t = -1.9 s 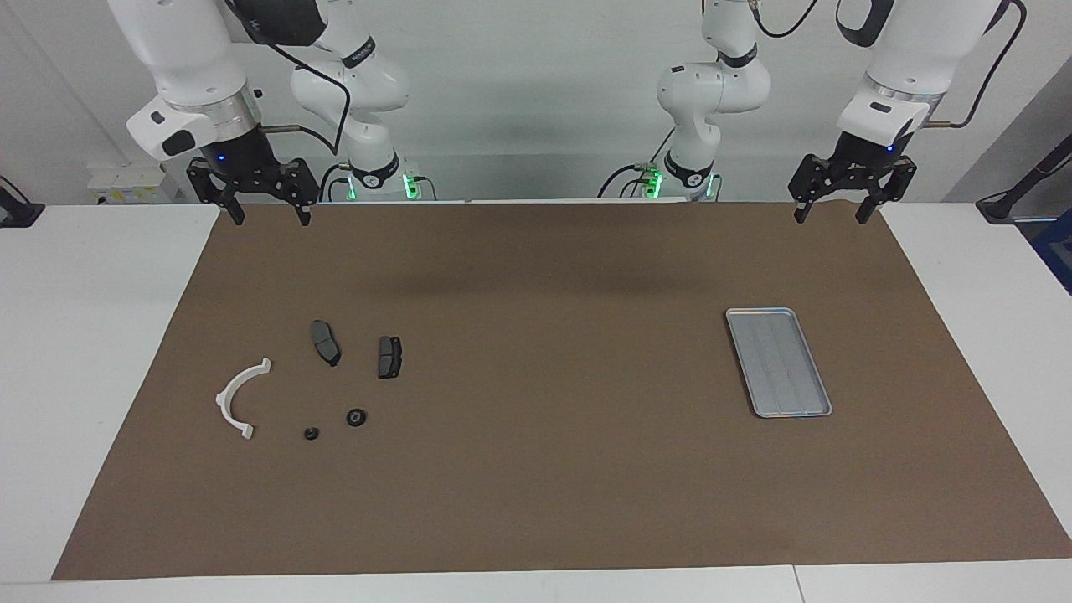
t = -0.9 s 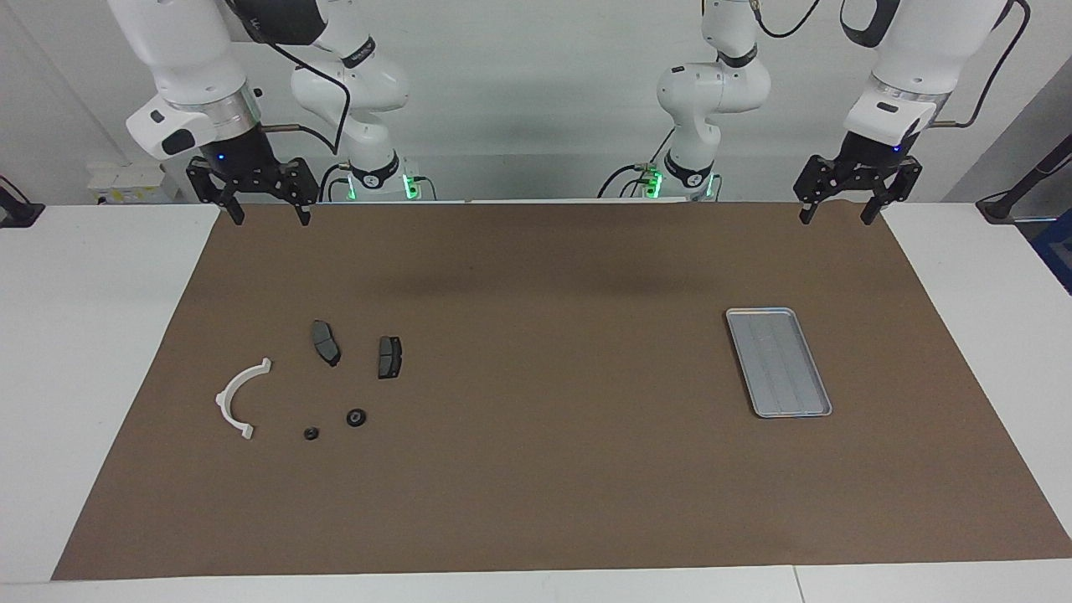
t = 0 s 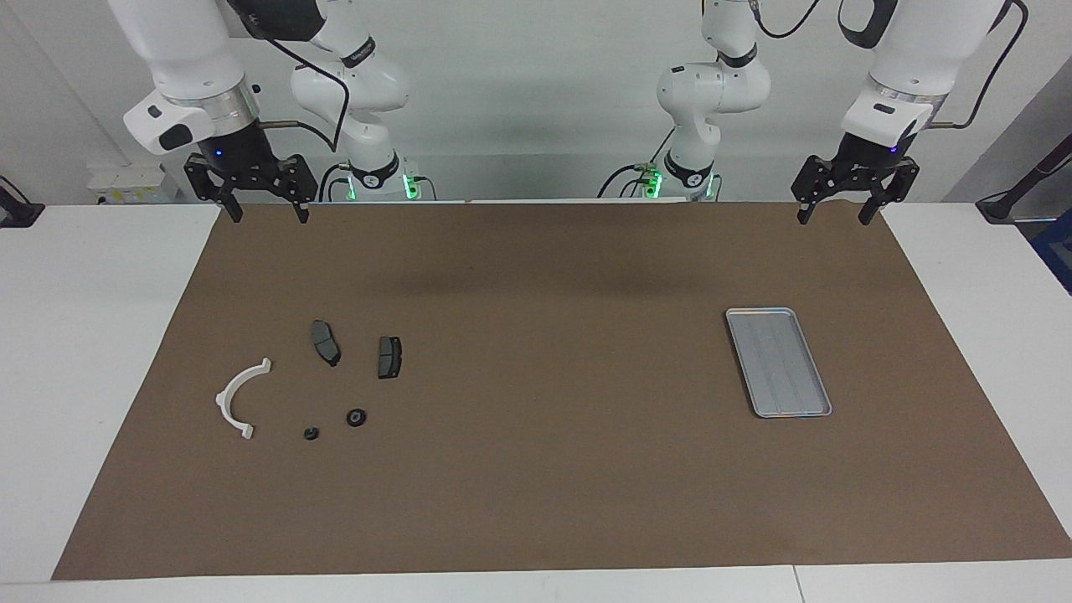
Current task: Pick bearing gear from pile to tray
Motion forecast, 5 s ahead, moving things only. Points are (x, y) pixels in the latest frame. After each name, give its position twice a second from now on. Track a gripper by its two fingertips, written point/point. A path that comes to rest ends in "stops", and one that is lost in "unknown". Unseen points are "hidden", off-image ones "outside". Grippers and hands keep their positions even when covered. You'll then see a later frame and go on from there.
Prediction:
robot's right gripper: (241, 218)/(303, 219) (241, 218)/(303, 219) (242, 218)/(303, 219) (240, 218)/(302, 219) (266, 260)/(325, 261) (294, 322)/(348, 325) (315, 373)/(363, 381) (330, 396)/(374, 407) (342, 411)/(385, 424) stops

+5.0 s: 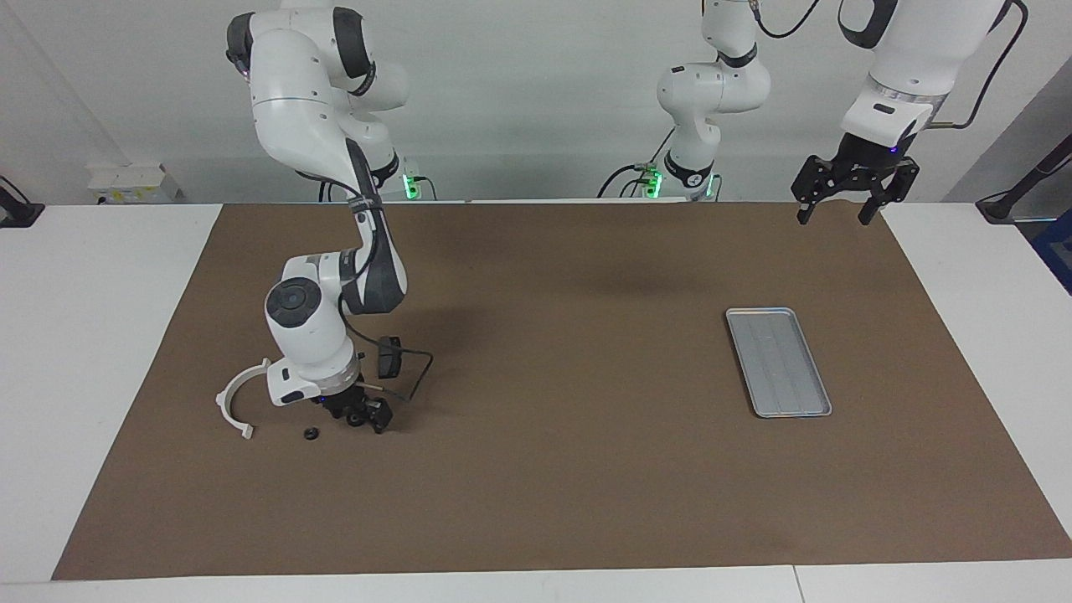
larger black bearing gear: (357, 417) (357, 417) (357, 417) (357, 417) (360, 398) (382, 329) (457, 265) (531, 244) (554, 253) (558, 279) (567, 292)
robot's right gripper: (340, 414)/(378, 428) (340, 412)/(374, 425) (347, 416)/(365, 423) (348, 415)/(364, 421) (345, 402)/(361, 408) (359, 335)/(378, 340) (450, 257)/(469, 264) (534, 229)/(550, 236) (549, 254)/(564, 261) (549, 275)/(563, 282) (559, 291)/(573, 297)

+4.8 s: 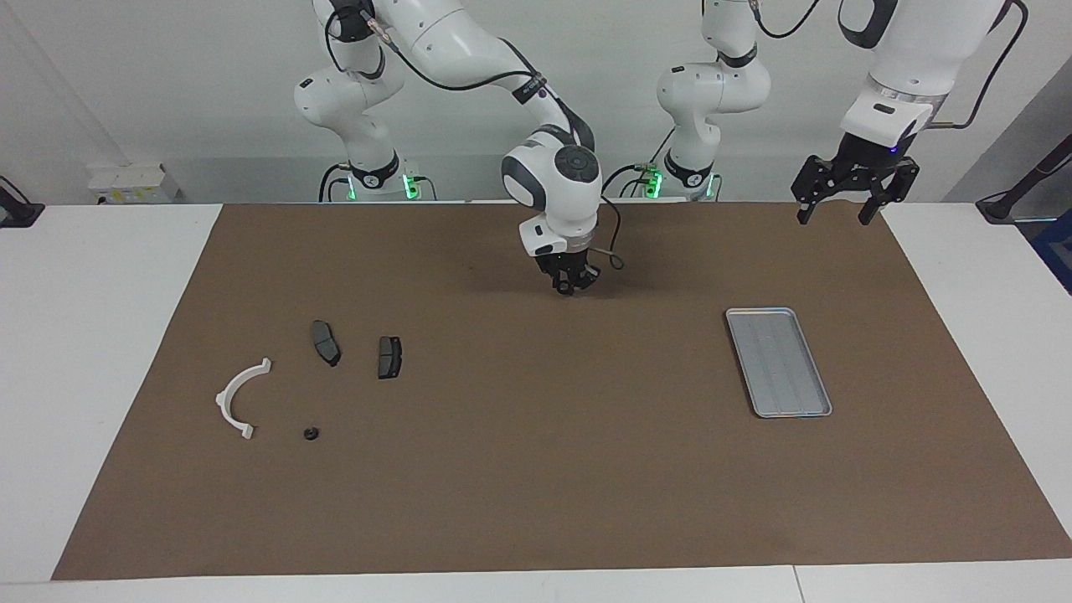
robot's left gripper: (806, 220)/(863, 219) (806, 220)/(863, 219) (806, 220)/(863, 219) (805, 219)/(861, 218) (778, 212)/(830, 207) (675, 235)/(723, 231) (605, 280)/(648, 275) (564, 302)/(604, 293) (549, 291)/(588, 283) (551, 297)/(589, 288) (556, 299)/(584, 293)
robot's right gripper: (558, 289)/(572, 295) (563, 293)/(577, 299) (562, 293)/(577, 300) (547, 285)/(583, 301) (496, 268)/(540, 287) (366, 281)/(419, 289) (282, 329)/(338, 333) (277, 387)/(328, 392) (285, 411)/(333, 418) (289, 424)/(335, 435) (292, 429)/(334, 441)

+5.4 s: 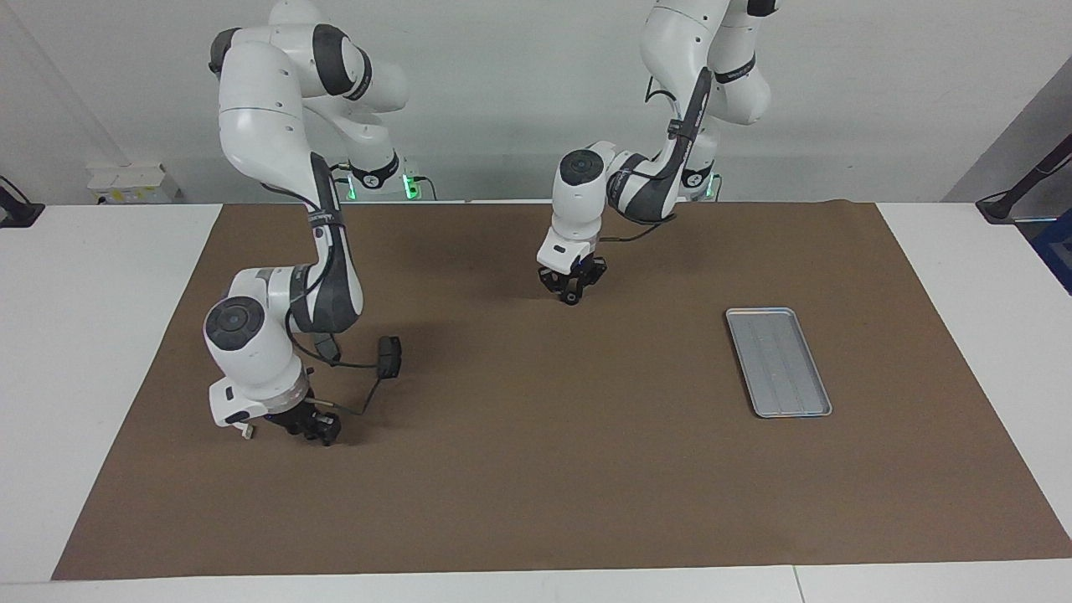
larger black bearing gear: (569, 296) (629, 287) (692, 282) (749, 290) (769, 309) (770, 323) (768, 332) stops
smaller black bearing gear: (312, 434) (313, 435) (314, 431) (318, 407) (334, 339) (393, 263) (504, 211) (549, 226) (553, 258) (555, 283) (556, 290)
robot's left gripper: (563, 300)/(577, 297) (585, 301)/(600, 298) (701, 281)/(719, 279) (763, 290)/(779, 291) (763, 312)/(779, 312) (764, 326)/(780, 326) (762, 329)/(778, 329) (758, 332)/(774, 333) (753, 332)/(779, 333) (747, 330)/(786, 331) (733, 334)/(772, 334)
robot's right gripper: (295, 431)/(328, 442) (306, 437)/(318, 441) (306, 426)/(317, 430) (299, 397)/(311, 401) (318, 318)/(332, 322) (408, 232)/(422, 236) (492, 203)/(504, 208) (541, 223)/(551, 227) (546, 264)/(556, 268) (548, 286)/(557, 290) (550, 291)/(559, 295)

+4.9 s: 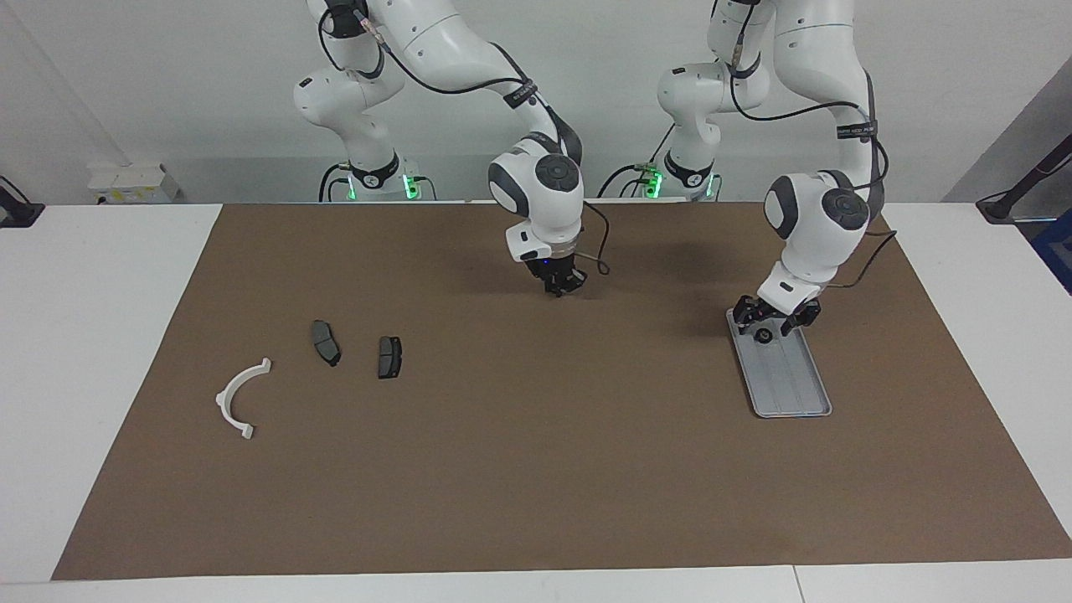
smaller black bearing gear: (556, 290) (556, 290) (556, 290) (556, 290) (556, 290) (556, 290) (556, 290) (556, 290) (559, 290) (638, 288) (742, 304)
robot's left gripper: (741, 333)/(781, 333) (712, 336)/(754, 334) (701, 337)/(743, 334) (610, 320)/(650, 315) (559, 296)/(596, 291) (547, 289)/(584, 284) (541, 288)/(576, 283) (548, 290)/(565, 287) (554, 290)/(563, 289) (623, 289)/(633, 287) (737, 299)/(748, 299)
robot's right gripper: (550, 291)/(559, 295) (545, 288)/(566, 298) (525, 283)/(562, 303) (453, 282)/(500, 294) (343, 294)/(398, 291) (295, 300)/(352, 294) (296, 300)/(353, 293) (276, 267)/(335, 262) (266, 215)/(326, 210) (246, 218)/(310, 217) (245, 221)/(309, 220)

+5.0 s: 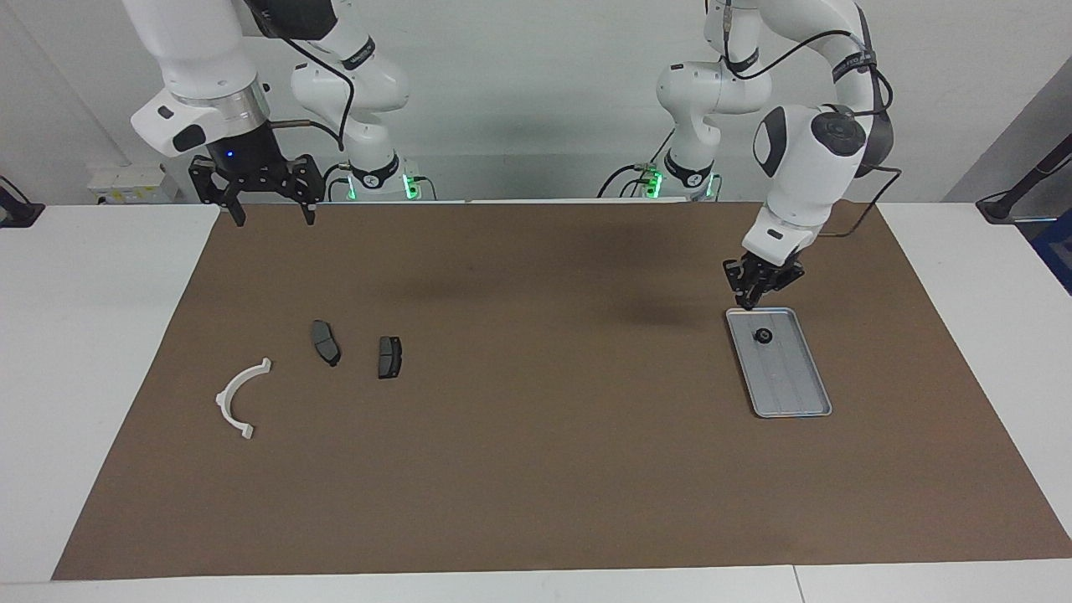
smaller black bearing gear: (747, 305) (759, 342) (768, 357) stops
robot's left gripper: (740, 301)/(751, 300) (755, 339)/(765, 339) (767, 353)/(777, 352) (767, 358)/(778, 358) (756, 356)/(793, 355) (769, 341)/(812, 340) (798, 253)/(846, 247) (811, 215)/(862, 210) (806, 233)/(857, 228) stops

